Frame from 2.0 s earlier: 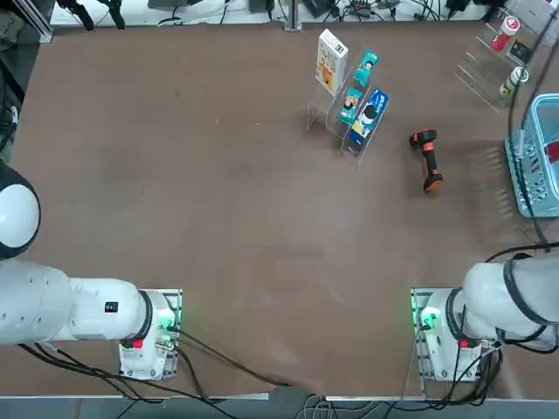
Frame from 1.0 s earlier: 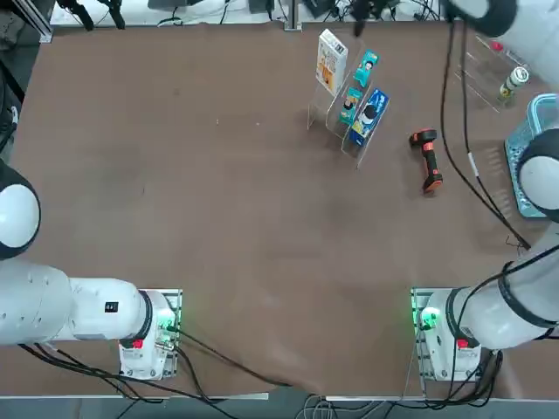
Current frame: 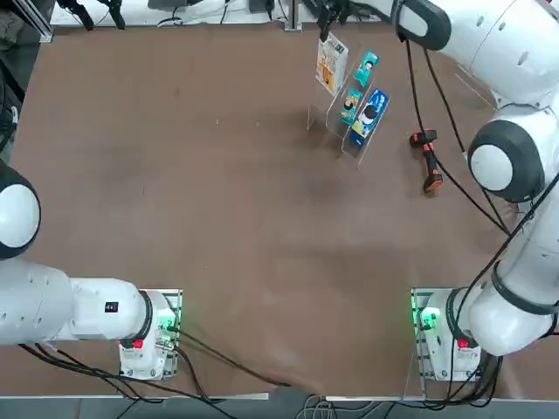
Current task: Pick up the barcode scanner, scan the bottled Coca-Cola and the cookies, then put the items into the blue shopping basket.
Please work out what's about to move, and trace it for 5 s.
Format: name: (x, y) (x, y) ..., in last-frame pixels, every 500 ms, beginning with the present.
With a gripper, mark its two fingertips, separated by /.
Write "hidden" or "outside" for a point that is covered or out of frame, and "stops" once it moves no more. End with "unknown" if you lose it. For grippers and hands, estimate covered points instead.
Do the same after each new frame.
white and orange cookie box: (331, 62) (331, 62) (331, 62) (331, 62) (334, 63) (342, 62) (394, 40) (472, 39) (514, 79) (556, 119) hidden
right gripper: (323, 41)/(342, 24) (320, 47)/(340, 30) (321, 51)/(341, 34) (323, 59)/(340, 41) (328, 58)/(339, 42) (336, 55)/(348, 38) (388, 30)/(398, 13) (471, 26)/(481, 10) outside outside outside

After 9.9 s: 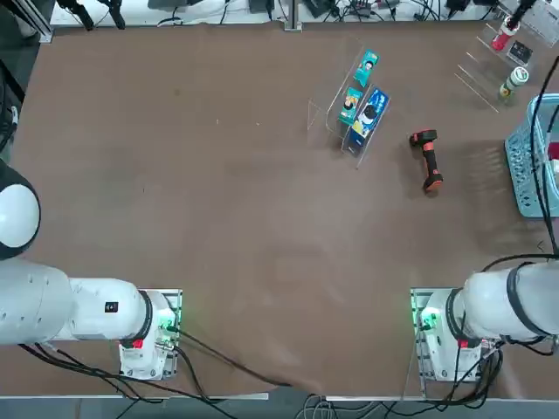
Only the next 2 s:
right gripper: (510, 27)/(540, 9) (486, 25)/(517, 11) (480, 31)/(513, 24) (472, 29)/(507, 26) (467, 26)/(501, 24)

